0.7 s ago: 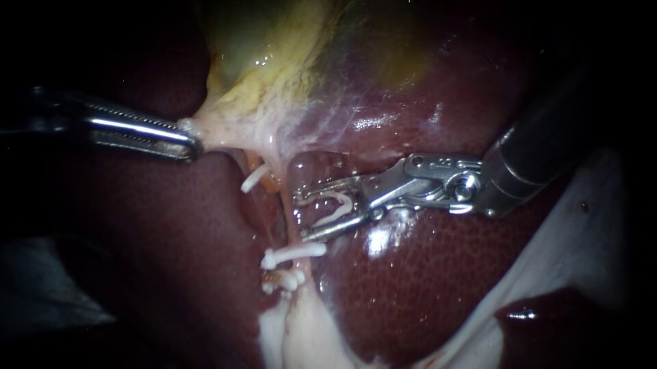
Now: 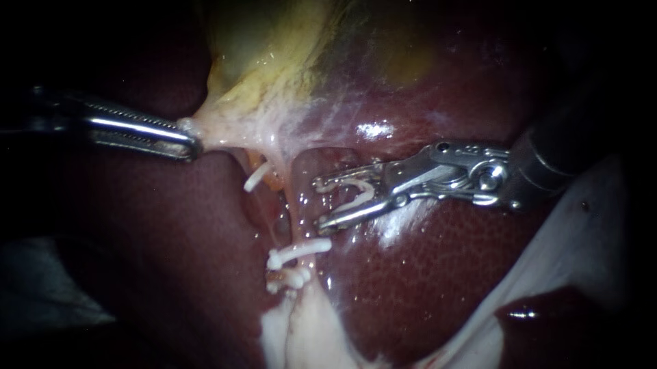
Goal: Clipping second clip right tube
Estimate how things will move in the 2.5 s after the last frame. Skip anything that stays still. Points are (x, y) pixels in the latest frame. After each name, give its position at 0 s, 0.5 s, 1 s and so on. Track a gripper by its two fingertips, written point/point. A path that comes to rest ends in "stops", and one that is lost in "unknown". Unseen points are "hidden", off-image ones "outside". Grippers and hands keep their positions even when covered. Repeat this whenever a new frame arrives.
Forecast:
white surgical clip: (349, 195) (360, 200) (333, 215) (307, 231) (290, 247) (288, 265)
right gripper: (314, 183)/(317, 225) (324, 189)/(327, 234) (297, 205)/(299, 249) (270, 221)/(270, 264) (252, 239)/(252, 281) (247, 258)/(251, 303)

